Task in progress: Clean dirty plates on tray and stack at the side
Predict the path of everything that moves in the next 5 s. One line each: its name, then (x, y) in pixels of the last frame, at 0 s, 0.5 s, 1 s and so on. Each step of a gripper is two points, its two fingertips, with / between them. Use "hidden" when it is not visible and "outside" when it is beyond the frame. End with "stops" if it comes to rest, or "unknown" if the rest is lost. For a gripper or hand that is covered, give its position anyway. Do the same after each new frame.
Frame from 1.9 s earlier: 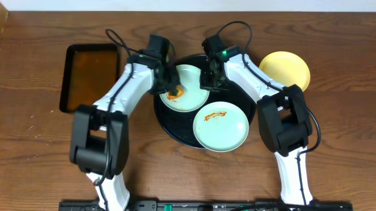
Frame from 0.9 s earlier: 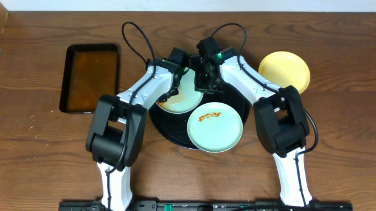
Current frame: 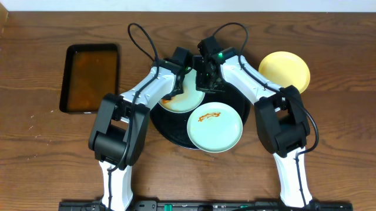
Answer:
pale green plate with sauce smear: (180, 90) (179, 89) (189, 74) (199, 66) (211, 64) (222, 62) (261, 68) (284, 73) stops
orange and green sponge: (170, 96) hidden (95, 88) stops
robot's left gripper: (163, 91)/(164, 91) (140, 66)/(141, 65) (87, 85)/(88, 84) stops
robot's right gripper: (204, 90)/(204, 90) (204, 89)/(204, 89) (207, 78)/(207, 78) (221, 39)/(221, 39) (215, 33)/(215, 33) (247, 48)/(247, 48) (320, 74)/(320, 74) (281, 79)/(292, 84) (233, 103)/(254, 99) (240, 122)/(272, 125) (232, 139)/(248, 150)

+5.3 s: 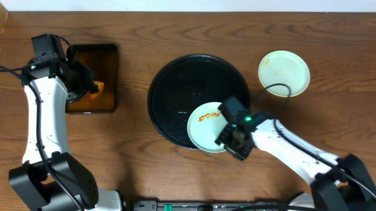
pale green plate with sauce streak: (215, 127) (194, 137) (195, 120) (196, 104) (199, 100) (202, 99) (204, 98) (204, 98) (204, 98) stops
orange and green sponge: (95, 88) (95, 88) (105, 87) (115, 85) (139, 87) (166, 91) (192, 94) (192, 97) (192, 99) (203, 88) hidden
robot's left gripper: (89, 84)/(89, 83) (89, 84)/(89, 82) (89, 84)/(89, 82) (107, 79)/(108, 78) (158, 83)/(159, 83) (173, 94)/(174, 93) (190, 92)/(191, 92) (205, 97)/(206, 97) (181, 95)/(182, 95) (199, 81)/(200, 81) (186, 88)/(187, 88)
robot's right gripper: (219, 145)/(232, 155) (219, 149)/(219, 149) (220, 101)/(220, 101) (219, 103)/(219, 103) (213, 95)/(233, 98) (228, 99)/(228, 99) stops

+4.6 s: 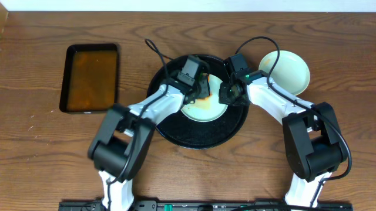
pale green plate with sauce streak: (203, 97) (201, 97) (200, 97) (200, 97) (199, 97) (199, 97) (199, 97) (199, 97) (200, 100) (201, 103) (199, 104)
orange and green sponge: (203, 88) hidden hidden (196, 92) hidden (202, 99) (194, 107) hidden hidden (109, 75) (97, 84)
robot's left gripper: (201, 88)/(202, 88) (180, 88)/(181, 88) (183, 72)/(184, 72) (198, 91)/(199, 90) (175, 78)/(176, 78) (202, 105)/(203, 104) (178, 103)/(179, 103) (163, 63)/(164, 63) (129, 70)/(130, 69) (97, 66)/(99, 65) (92, 81)/(93, 81)

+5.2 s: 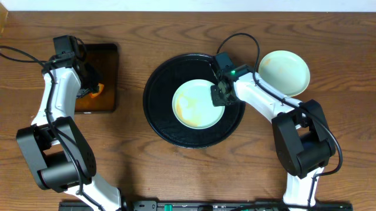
pale green plate with sauce streak: (199, 104) (196, 96) (193, 89) (195, 83) (197, 80) (203, 77) (241, 74) (279, 72) (286, 73) stops
orange and green sponge: (96, 90) (96, 90) (97, 91) (97, 91) (97, 91) (97, 91) (97, 91) (97, 91) (97, 91) (96, 91) (88, 97)
robot's left gripper: (90, 84)/(91, 83) (90, 85)/(91, 84) (90, 86)/(91, 85) (90, 86)/(91, 85) (90, 86)/(91, 85) (90, 86)/(91, 85) (90, 86)/(91, 85) (90, 85)/(91, 85) (90, 85)/(91, 84) (86, 83)/(92, 78) (87, 87)/(98, 77)
robot's right gripper: (224, 100)/(224, 100) (220, 81)/(220, 81) (206, 72)/(206, 72) (206, 66)/(206, 66) (205, 55)/(205, 55) (207, 60)/(207, 60) (263, 58)/(263, 58) (319, 62)/(319, 62) (293, 69)/(300, 73) (228, 75)/(241, 77) (216, 81)/(235, 80)

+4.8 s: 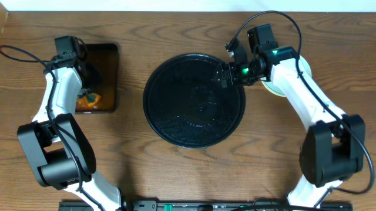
robot's left gripper: (85, 89)/(96, 79) (86, 69)/(98, 57) (88, 77)/(106, 61) stops
robot's right gripper: (210, 81)/(227, 80) (235, 89)/(260, 84) (243, 124)/(273, 116) (246, 132)/(277, 123) (246, 131)/(276, 122) (256, 132)/(286, 125) (267, 126)/(298, 121) (274, 119)/(305, 116) (283, 119)/(315, 120) stops

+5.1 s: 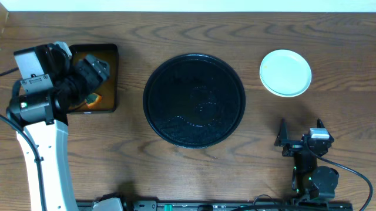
robot's left gripper: (90, 81)/(108, 65) (120, 101)/(142, 95) (126, 118)/(147, 118) (124, 123)/(145, 124) (119, 129)/(142, 129) (113, 122)/(137, 122) (109, 119)/(134, 120) stops

